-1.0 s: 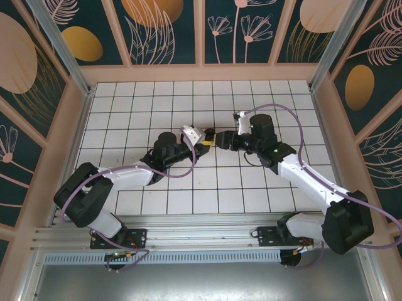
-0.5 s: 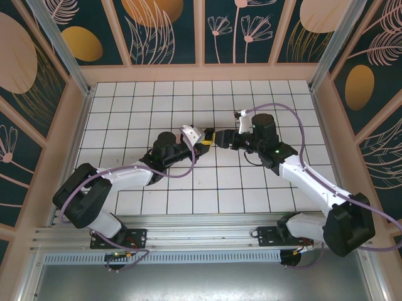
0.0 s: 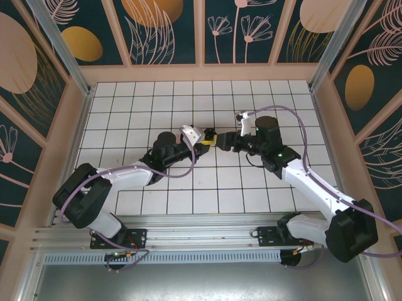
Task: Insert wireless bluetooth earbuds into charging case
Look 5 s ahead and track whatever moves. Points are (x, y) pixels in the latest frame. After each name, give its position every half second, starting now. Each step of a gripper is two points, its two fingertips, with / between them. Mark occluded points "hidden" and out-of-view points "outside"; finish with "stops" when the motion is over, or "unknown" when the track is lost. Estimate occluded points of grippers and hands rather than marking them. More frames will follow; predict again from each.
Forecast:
black round charging case: (209, 135) (210, 134) (209, 134) (209, 134) (209, 134) (209, 134) (209, 133) (209, 134) (211, 136) (214, 143) (216, 145)
robot's left gripper: (210, 138)/(212, 140) (210, 138)/(212, 140) (210, 137)/(212, 139) (210, 137)/(212, 139) (210, 137)/(212, 139) (210, 137)/(212, 139) (210, 136)/(212, 139) (210, 137)/(212, 140) (212, 140)/(213, 142) (217, 148)/(218, 151) (217, 147)/(218, 150)

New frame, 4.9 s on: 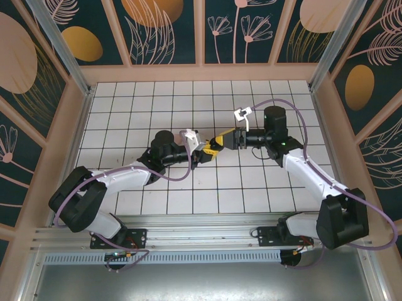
black round charging case: (216, 145) (215, 144) (223, 138) (225, 147) (224, 152) stops
robot's left gripper: (217, 147)/(218, 150) (217, 145)/(218, 148) (221, 140)/(223, 142) (225, 151)/(228, 151) (223, 156)/(226, 155) (214, 152)/(224, 151) (149, 111)/(173, 109) (111, 141)/(134, 135) (100, 147)/(122, 139) (100, 140)/(122, 133) (100, 140)/(123, 133)
robot's right gripper: (216, 139)/(219, 135) (217, 140)/(219, 135) (241, 125)/(248, 126) (244, 128)/(251, 131) (244, 129)/(251, 132) (244, 131)/(252, 135) (262, 132)/(279, 137) (273, 141)/(294, 143) (270, 137)/(291, 138) (266, 138)/(286, 137) (266, 138)/(286, 137)

